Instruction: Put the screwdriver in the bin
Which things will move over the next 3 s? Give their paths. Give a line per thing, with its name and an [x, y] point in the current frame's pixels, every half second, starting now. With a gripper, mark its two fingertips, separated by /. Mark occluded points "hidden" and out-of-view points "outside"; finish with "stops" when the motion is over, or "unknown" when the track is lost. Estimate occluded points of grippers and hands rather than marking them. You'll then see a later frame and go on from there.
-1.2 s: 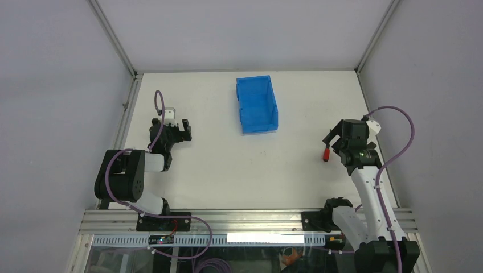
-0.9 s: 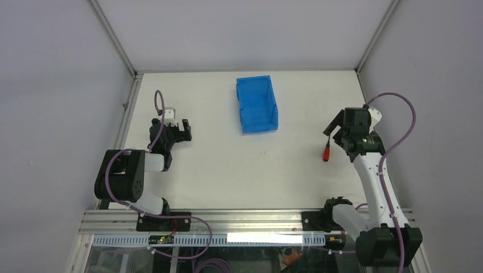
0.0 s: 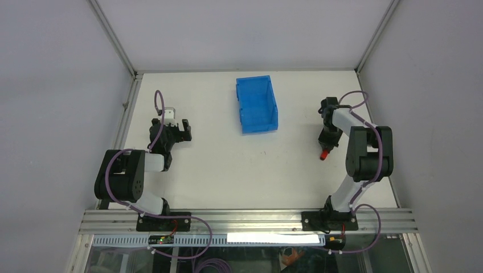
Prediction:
red-handled screwdriver: [328, 146] [307, 119] [281, 95] [255, 104] [260, 110] stops
right gripper: [324, 148]/[330, 150] [303, 123]/[309, 124] [278, 100]/[284, 100] [254, 108]/[260, 105] [253, 115]/[265, 109] [290, 109]/[303, 108] [328, 103]/[341, 107]

